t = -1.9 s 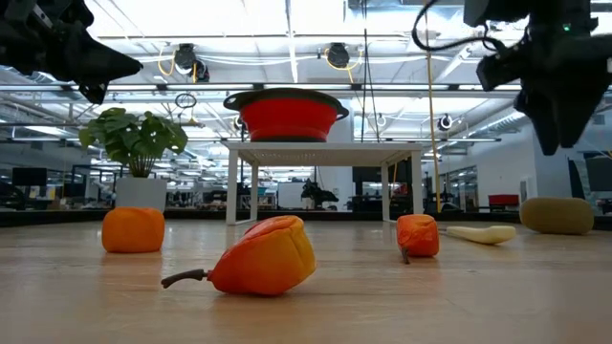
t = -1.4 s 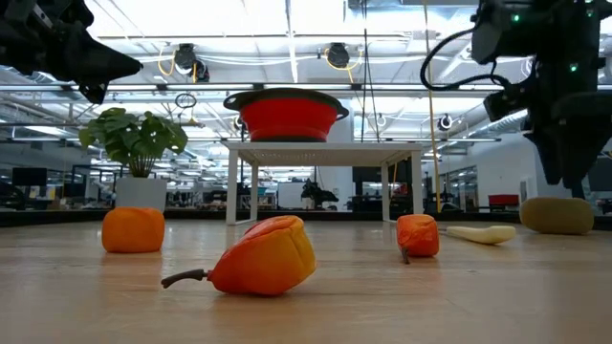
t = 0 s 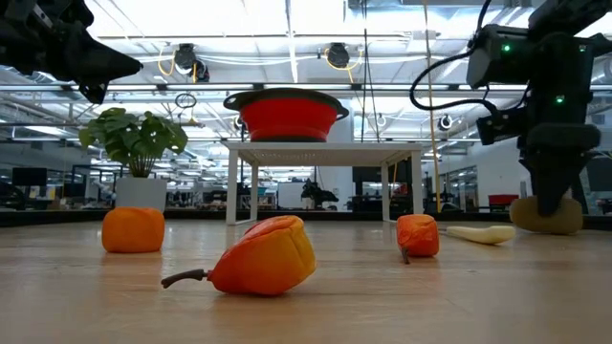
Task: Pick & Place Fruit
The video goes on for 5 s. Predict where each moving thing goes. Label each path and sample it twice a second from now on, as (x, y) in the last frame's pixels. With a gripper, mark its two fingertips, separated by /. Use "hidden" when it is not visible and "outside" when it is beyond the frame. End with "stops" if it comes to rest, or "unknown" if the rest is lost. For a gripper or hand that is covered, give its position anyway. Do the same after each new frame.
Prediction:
brown toy kiwi: (546, 215) (518, 172) (438, 54) hidden hidden hidden (387, 0) (387, 0) (370, 19) (349, 44) (328, 68)
robot's left gripper: (141, 68)/(140, 66) (141, 68)/(140, 66) (141, 68)/(140, 66) (141, 68)/(140, 66) (141, 68)/(140, 66) (141, 68)/(140, 66) (141, 67)/(141, 64) (141, 67)/(141, 64) (147, 54)/(146, 51) (196, 25)/(196, 22) (257, 9)/(258, 7)
robot's right gripper: (544, 213)/(541, 211) (513, 173)/(517, 191) (422, 2)/(418, 42) outside outside outside outside outside outside/(379, 0) (343, 36)/(341, 48) (326, 62)/(331, 69)

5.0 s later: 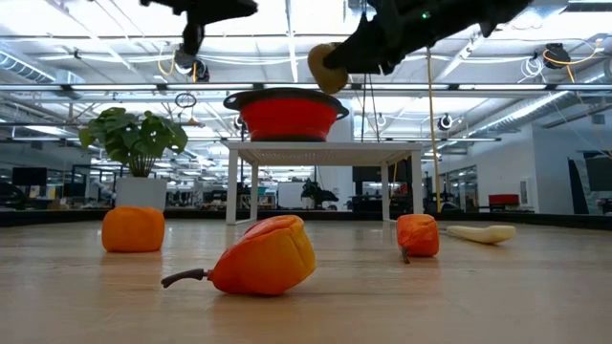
brown toy kiwi: (328, 68) (325, 65) (323, 63) (322, 57) (329, 38) (336, 22) (337, 6) (336, 4) (336, 4) (331, 14) (315, 24)
robot's left gripper: (257, 9)/(258, 7) outside (303, 3)/(302, 1) (308, 7)/(302, 11) outside/(305, 3) outside outside outside outside outside/(321, 0) (314, 12)/(305, 15)
robot's right gripper: (326, 62)/(331, 69) (320, 64)/(326, 68) (320, 64)/(324, 69) (323, 50)/(320, 62) (335, 19)/(325, 44) outside/(331, 31) outside/(329, 11) outside/(329, 12) outside/(329, 13) outside/(336, 35) (379, 20)/(366, 67)

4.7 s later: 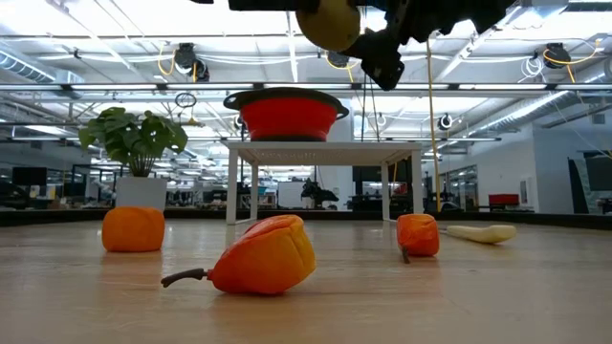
brown toy kiwi: (328, 20) (306, 26) (285, 32) (277, 56) (272, 83) hidden hidden hidden hidden hidden hidden
robot's left gripper: (328, 5)/(319, 6) (307, 11)/(302, 15) (283, 17)/(287, 24) (271, 39)/(278, 46) (270, 72)/(276, 75) (267, 87)/(272, 87) (268, 89)/(273, 87) (267, 89)/(274, 87) (248, 50)/(258, 50) (208, 30)/(212, 23) (212, 22)/(212, 21)
robot's right gripper: outside/(342, 45) (390, 38)/(378, 82) (402, 73)/(394, 87) (394, 82)/(394, 83) (385, 89)/(385, 89) (384, 91)/(383, 91) (384, 90)/(383, 91) (384, 90)/(384, 90) (384, 90)/(384, 90) (387, 92)/(387, 92) (406, 76)/(406, 76)

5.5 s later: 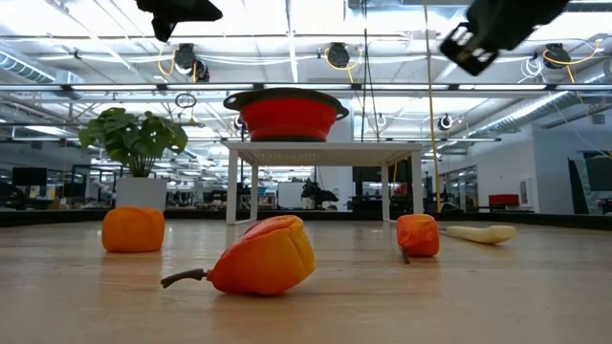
robot's left gripper: (222, 16)/(222, 16) (221, 20)/(221, 20) (206, 24)/(206, 24) (176, 29)/(176, 29) (170, 42)/(170, 41) stops
robot's right gripper: (488, 50)/(488, 50) (610, 98)/(610, 98) outside outside outside outside outside outside outside outside outside

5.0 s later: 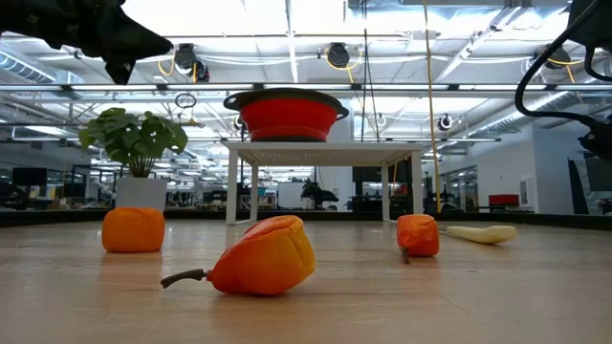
red-yellow toy pear: hidden hidden hidden hidden hidden hidden hidden hidden hidden (605, 179) (498, 105)
robot's left gripper: (172, 46)/(171, 44) (172, 46)/(171, 44) (172, 47)/(171, 45) (172, 47)/(171, 45) (172, 47)/(171, 45) (172, 47)/(171, 45) (172, 47)/(171, 45) (172, 47)/(171, 45) (172, 46)/(172, 44) (179, 17)/(178, 14) outside
robot's right gripper: outside outside outside outside outside outside outside outside outside outside (525, 96)/(525, 96)

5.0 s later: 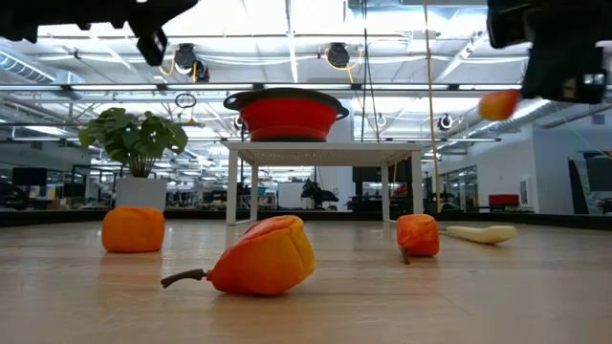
red-yellow toy pear: (498, 105) (437, 103) (416, 90) (399, 55) (397, 36) (394, 47) (383, 36) (373, 23) (366, 14) (369, 7) (368, 9)
robot's left gripper: outside outside outside outside outside (365, 1)/outside (361, 12)/outside (358, 23)/outside (372, 36)/(390, 7) (376, 35)/(393, 3) (382, 24)/(389, 9)
robot's right gripper: (525, 96)/(525, 96) (461, 100)/(461, 100) (436, 91)/(436, 91) (417, 60)/(417, 60) (415, 35)/(415, 35) (411, 55)/(411, 55) (407, 43)/(407, 43) (393, 26)/(393, 26) (389, 16)/(389, 16) (393, 9)/(393, 9) (394, 8)/(394, 8)

